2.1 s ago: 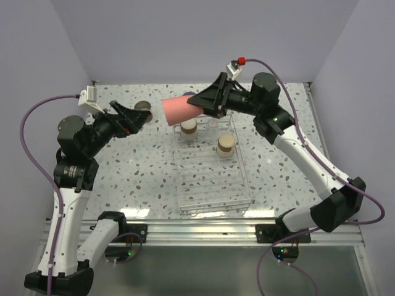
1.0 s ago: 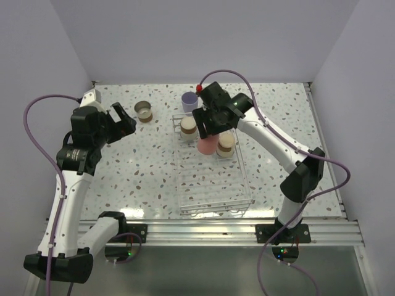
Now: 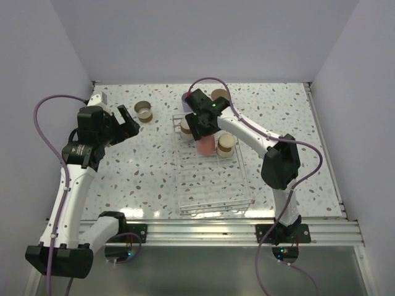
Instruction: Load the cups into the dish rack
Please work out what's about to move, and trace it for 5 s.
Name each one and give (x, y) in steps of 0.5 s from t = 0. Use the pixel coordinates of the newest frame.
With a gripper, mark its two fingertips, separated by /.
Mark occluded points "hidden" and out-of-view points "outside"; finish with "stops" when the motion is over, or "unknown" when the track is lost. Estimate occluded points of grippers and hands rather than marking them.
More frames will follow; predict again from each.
cream cup with brown band: (144, 112) (144, 112) (144, 112) (144, 112) (144, 111) (144, 105) (149, 95) (160, 102) (163, 107) (161, 109) (162, 110)
robot's left gripper: (117, 134)/(138, 125) (119, 134)/(140, 126) (121, 123)/(142, 115) (125, 104)/(144, 97) (128, 112)/(140, 107) (137, 111)/(137, 111) (139, 89)/(139, 88) (157, 100)/(157, 99) (158, 108)/(158, 108) stops
robot's right gripper: (199, 138)/(213, 132) (197, 138)/(215, 130) (199, 129)/(220, 120) (225, 136)/(249, 130) (248, 152)/(274, 149) (242, 150)/(268, 147) (212, 142)/(235, 138) (173, 128)/(186, 128) (163, 119)/(170, 124) (161, 111)/(165, 119) (169, 100)/(167, 112)

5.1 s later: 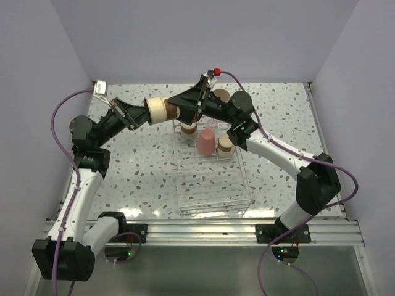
cream cup with brown band: (162, 110) (164, 114) (173, 121) (192, 126) (192, 141) (192, 145) (193, 148) stops
robot's left gripper: (157, 108)/(157, 108) (159, 112)/(159, 112) (152, 118)/(161, 111) (128, 140)/(146, 128) (122, 146)/(141, 134) (119, 145)/(139, 134) (119, 144)/(139, 134) (120, 144)/(139, 133) (120, 143)/(140, 133) (126, 124)/(145, 114) (141, 90)/(160, 81)
robot's right gripper: (169, 100)/(167, 112) (168, 107)/(168, 116) (178, 116)/(180, 123) (198, 120)/(207, 123) (191, 141)/(207, 135) (186, 142)/(201, 135) (186, 147)/(201, 140) (185, 148)/(199, 141) (181, 147)/(201, 138) (198, 128)/(222, 120) (239, 146)/(265, 140)

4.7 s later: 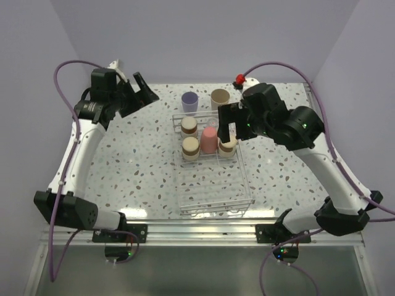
lavender cup: (189, 103) (189, 103) (189, 103) (190, 103) (191, 104) (189, 98) (181, 88) (169, 98) (161, 108) (158, 100) (161, 100)
robot's left gripper: (139, 107)/(157, 97) (142, 85)/(161, 78) (168, 101)/(184, 96) (180, 106)/(193, 102) (183, 103)/(190, 101) (182, 103)/(182, 103) (170, 76)/(170, 76) (156, 97)/(156, 97) (147, 107)/(147, 107) (143, 98)/(143, 98) (146, 100)/(146, 100)
robot's right gripper: (219, 133)/(244, 127) (245, 147)/(271, 142) (228, 141)/(254, 137) (225, 137)/(251, 132) (226, 136)/(252, 131) (221, 136)/(247, 131) (202, 135)/(226, 131) (172, 113)/(187, 116) (164, 115)/(173, 123) (167, 98)/(167, 110) (168, 93)/(165, 107)

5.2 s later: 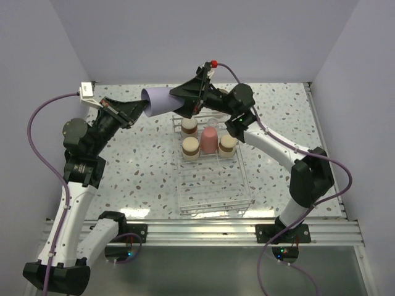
lavender cup: (162, 101) (162, 101) (164, 104) (183, 110) (204, 138) (217, 153) (214, 158) (212, 162) stops
robot's left gripper: (146, 100)/(146, 100) (145, 101)/(147, 100) (139, 108)/(152, 101) (131, 105)/(148, 99) (132, 108)/(151, 102) (133, 108)/(153, 103) (133, 107)/(153, 102) (133, 107)/(153, 103) (134, 109)/(154, 104) (134, 109)/(153, 104) (138, 107)/(157, 102)
robot's right gripper: (170, 92)/(165, 106) (169, 93)/(165, 105) (168, 99)/(166, 109) (187, 104)/(193, 111) (207, 134)/(222, 131) (214, 150)/(229, 145) (210, 156)/(224, 150) (207, 159)/(221, 152) (206, 161)/(220, 154) (204, 163)/(223, 154) (204, 137)/(226, 128)

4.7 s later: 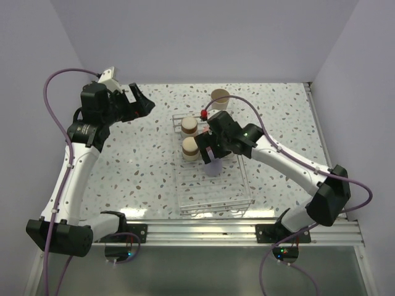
tall beige cup: (220, 102) (220, 102) (220, 102) (220, 102) (220, 102) (219, 103) (217, 103) (197, 86) (178, 92) (168, 100) (164, 95)
robot's left gripper: (134, 109)/(153, 104) (151, 100)/(169, 95) (182, 81)/(199, 77) (197, 92)/(211, 88) (204, 95)/(217, 93) (210, 100)/(213, 99) (210, 100)/(211, 99) (189, 83)/(190, 82) (166, 92)/(167, 91) (153, 96)/(154, 96) (153, 92)/(153, 91)
robot's right gripper: (204, 158)/(224, 148) (218, 129)/(241, 125) (236, 141)/(260, 141) (252, 153)/(277, 154) (255, 153)/(281, 151) (255, 153)/(281, 150) (256, 153)/(282, 150) (236, 146)/(260, 143) (192, 119)/(206, 120) (181, 112)/(190, 117) (177, 101)/(183, 108)

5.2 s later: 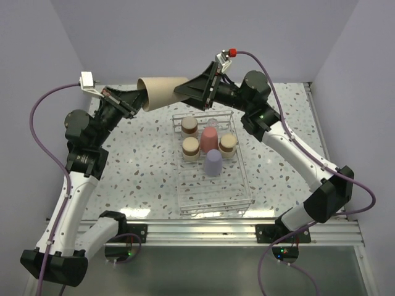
tall beige cup: (163, 92) (162, 95) (162, 96) (161, 97) (157, 95) (166, 97) (199, 106) (219, 157) (219, 168) (216, 176) (217, 182)
robot's left gripper: (150, 89)/(150, 89) (151, 97)/(151, 97) (152, 97)/(153, 97) (151, 99)/(151, 99) (148, 97)/(149, 97) (139, 104)/(151, 101) (125, 119)/(144, 115) (126, 110)/(146, 107) stops
robot's right gripper: (175, 89)/(178, 98) (173, 82)/(175, 92) (166, 89)/(170, 98) (164, 88)/(167, 98) (160, 87)/(163, 95) (163, 89)/(169, 97) (201, 100)/(214, 101) (214, 157)/(230, 149) (212, 166)/(227, 156) (210, 175)/(224, 165) (209, 181)/(225, 169)

